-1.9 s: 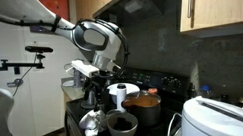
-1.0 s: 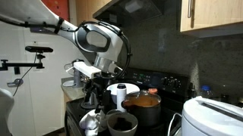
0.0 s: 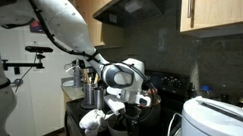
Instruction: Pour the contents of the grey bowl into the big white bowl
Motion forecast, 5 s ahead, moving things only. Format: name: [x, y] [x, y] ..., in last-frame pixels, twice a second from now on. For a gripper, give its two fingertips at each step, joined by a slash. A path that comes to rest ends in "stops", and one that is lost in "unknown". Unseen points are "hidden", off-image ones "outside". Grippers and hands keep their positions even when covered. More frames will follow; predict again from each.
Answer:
grey bowl: [122, 125] [123, 126] [122, 126] [122, 125] [121, 125] [121, 124] [121, 124] [119, 123] [117, 121] [115, 120] [112, 118]
dark food pieces: [123, 125] [123, 125] [123, 124] [122, 124] [121, 123] [122, 122] [122, 122] [120, 121] [118, 119] [116, 118] [114, 116]
gripper: outside/[120, 131] outside outside outside/[128, 134] [130, 131]/[128, 129] [128, 128]/[127, 127] [127, 129]/[127, 128] [125, 130]/[124, 128] [119, 130]/[119, 129] [119, 128]/[118, 126] [118, 124]/[118, 122]

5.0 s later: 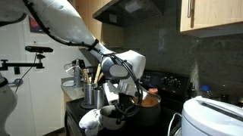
grey bowl: [112, 118] [107, 116] [100, 110] [96, 103] [102, 91] [109, 79] [114, 71] [118, 75] [120, 80] [127, 83] [133, 84]
dark food pieces: [114, 116] [108, 113] [101, 108] [97, 101] hidden hidden hidden hidden hidden hidden hidden
gripper: [118, 124]/[118, 122] [114, 122]/[113, 120] [106, 115]/[105, 114] [102, 106]/[102, 105] [108, 89]/[107, 89] [116, 74]/[115, 74] [123, 68]/[122, 68] [126, 74]/[125, 73] [128, 80]/[127, 79] [134, 79]/[133, 79] [138, 79]/[138, 80]

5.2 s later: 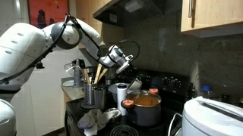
grey bowl: [135, 85] [135, 83] [134, 80] [133, 78] [134, 76] [134, 75] [135, 74] [133, 78] [130, 83] [131, 83] [126, 82]
gripper: [139, 79]/[138, 80] [136, 78]/[136, 79] [133, 75]/[133, 76] [132, 73]/[131, 74] [131, 71]/[131, 72] [131, 68]/[131, 69] [132, 67]/[132, 68] [132, 69]/[132, 70] [129, 79]/[128, 79] [135, 77]/[134, 77] [131, 78]/[130, 78]

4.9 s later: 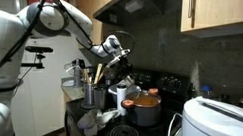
grey bowl: [127, 82] [122, 76] [125, 72] [131, 78] [128, 92] [126, 105] [127, 114] [128, 124] [128, 125] [124, 125] [122, 125]
gripper: [132, 78]/[131, 78] [126, 72]/[126, 72] [131, 65]/[130, 65] [139, 75]/[138, 75] [134, 92]/[133, 91] [126, 108]/[126, 107] [126, 126]/[126, 125] [129, 132]/[129, 131] [130, 132]/[130, 130] [126, 132]/[126, 131] [125, 134]/[125, 134]

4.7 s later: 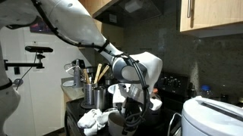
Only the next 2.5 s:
gripper: [125, 134]/[124, 132] [125, 134]/[125, 134] outside/[125, 131] outside/[125, 123] [128, 125]/[122, 112] [125, 91]/[116, 85]

